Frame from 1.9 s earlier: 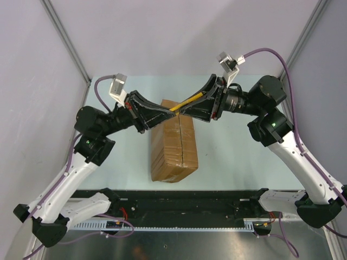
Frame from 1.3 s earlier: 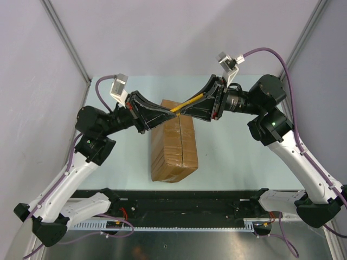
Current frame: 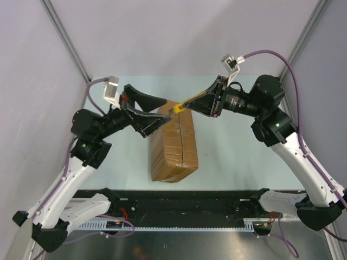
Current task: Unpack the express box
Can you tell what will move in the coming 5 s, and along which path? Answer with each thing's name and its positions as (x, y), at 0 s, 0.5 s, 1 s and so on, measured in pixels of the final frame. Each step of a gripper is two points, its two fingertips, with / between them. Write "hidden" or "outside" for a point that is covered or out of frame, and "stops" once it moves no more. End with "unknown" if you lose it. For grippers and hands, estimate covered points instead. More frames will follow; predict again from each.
taped brown cardboard box: (174, 142) (174, 142) (174, 142) (171, 144) (167, 145) (172, 144) (179, 142) stops
yellow utility knife: (189, 101) (198, 106) hidden hidden hidden hidden hidden hidden hidden hidden hidden
robot's left gripper: (166, 100)/(170, 116) (166, 107)/(175, 110) (158, 117)/(174, 119) (156, 123)/(167, 123) (153, 130)/(161, 128) (155, 131)/(160, 126) (159, 131)/(163, 126) stops
robot's right gripper: (185, 104)/(185, 102) (194, 104)/(196, 104) (187, 109)/(190, 108) (179, 108)/(181, 108) (169, 109)/(171, 108) (170, 105)/(172, 104) (171, 105)/(173, 104) (169, 105)/(171, 105) (169, 103)/(171, 102) stops

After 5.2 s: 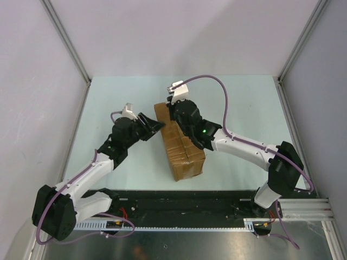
robot's left gripper: (160, 129)/(164, 126) (159, 128)/(163, 125) (155, 127)/(166, 121) (150, 120)/(163, 113) (159, 115)/(166, 111) (160, 114)/(166, 110) (160, 113)/(166, 110) stops
robot's right gripper: (170, 102)/(172, 101) (170, 103)/(172, 102) (171, 103)/(173, 103) (171, 104)/(173, 103) (172, 103)/(174, 102) (172, 103)/(175, 102) (172, 102)/(175, 101) (176, 98)/(178, 98) (177, 98)/(179, 97) (176, 100)/(178, 100) (177, 103)/(179, 103)

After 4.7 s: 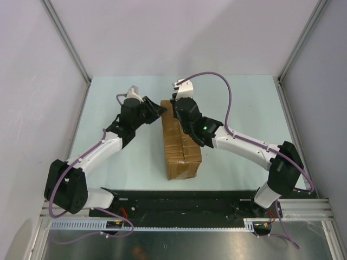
taped brown cardboard box: (181, 140) (183, 140) (180, 143) (179, 143) (188, 137) (199, 129) (200, 130) (200, 130) (204, 132) (209, 135) (210, 138)
robot's left gripper: (161, 113)/(166, 110) (163, 113)/(166, 110) (166, 115)/(168, 112) (165, 117)/(171, 112) (164, 122)/(172, 116) (168, 120)/(179, 114) (163, 116)/(175, 109) (167, 112)/(175, 106) (171, 112)/(178, 107) (177, 111)/(184, 106) (181, 112)/(189, 107)
robot's right gripper: (176, 101)/(178, 101) (178, 105)/(181, 105) (180, 107)/(182, 107) (181, 108)/(184, 108) (175, 100)/(177, 99) (176, 97)/(178, 96) (175, 96)/(177, 95) (179, 97)/(181, 96) (185, 99)/(187, 98) (191, 101)/(193, 99) (199, 102)/(201, 101)

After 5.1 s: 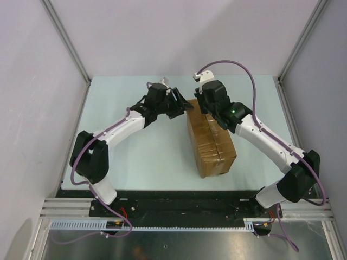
taped brown cardboard box: (211, 139) (208, 141) (207, 142) (209, 143) (213, 144) (217, 147) (221, 149) (225, 148) (226, 146) (224, 145) (217, 144)
robot's left gripper: (183, 112)/(191, 107) (185, 112)/(194, 107) (181, 120)/(195, 116) (192, 130)/(200, 127) (194, 130)/(202, 127) (198, 133)/(205, 129) (202, 134)/(210, 131) (205, 133)/(212, 129) (205, 131)/(214, 127) (202, 124)/(215, 122) (199, 116)/(212, 115)
robot's right gripper: (201, 103)/(203, 102) (204, 103)/(207, 103) (203, 104)/(206, 104) (205, 105)/(207, 105) (207, 106)/(209, 106) (211, 110)/(214, 110) (216, 123)/(218, 123) (218, 136)/(220, 136) (230, 129)/(232, 129) (231, 121)/(233, 121) (225, 122)/(227, 122)

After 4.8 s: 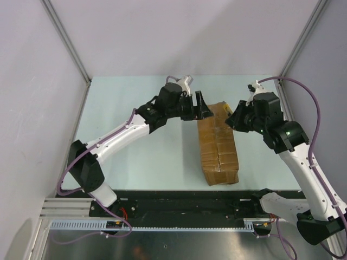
yellow utility knife: (230, 114) (228, 114) (215, 119) (208, 119) (207, 112) (207, 104) (207, 99) (208, 98) (209, 97) (216, 101) (214, 119)
robot's left gripper: (199, 115)/(212, 114) (199, 118)/(212, 118) (184, 100)/(196, 109) (191, 113)/(195, 124) (192, 127)/(192, 127) (195, 113)/(195, 113) (193, 103)/(193, 103) (196, 102)/(196, 102) (196, 101)/(197, 104) (185, 112)/(192, 115) (192, 134)/(205, 134)
robot's right gripper: (227, 121)/(228, 121) (223, 121)/(225, 122) (211, 127)/(212, 127) (202, 136)/(203, 136) (201, 138)/(202, 137) (200, 129)/(206, 118) (203, 104)/(208, 96) (202, 99)/(203, 95) (204, 96)/(204, 95) (216, 99)/(217, 99) (213, 116)/(215, 116)

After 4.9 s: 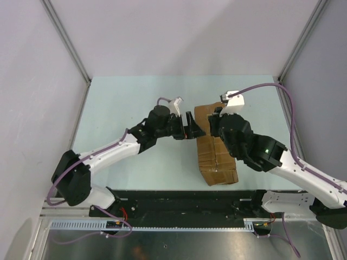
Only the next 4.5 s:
taped brown cardboard box: (216, 145) (220, 145) (226, 146) (227, 146) (227, 146) (228, 146) (228, 146) (229, 147) (230, 149) (232, 153)
robot's left gripper: (192, 133)/(204, 133) (199, 131)/(211, 131) (208, 131)/(217, 131) (210, 131)/(218, 131) (211, 131)/(219, 131) (212, 130)/(220, 130) (212, 131)/(220, 130) (214, 133)/(221, 131) (216, 134)/(223, 131) (220, 137)/(226, 134)
robot's right gripper: (211, 116)/(213, 116) (223, 113)/(224, 113) (227, 115)/(229, 115) (227, 112)/(228, 112) (228, 112)/(230, 112) (231, 111)/(232, 111) (231, 111)/(233, 111) (234, 116)/(236, 116) (235, 122)/(237, 122) (239, 125)/(241, 126)

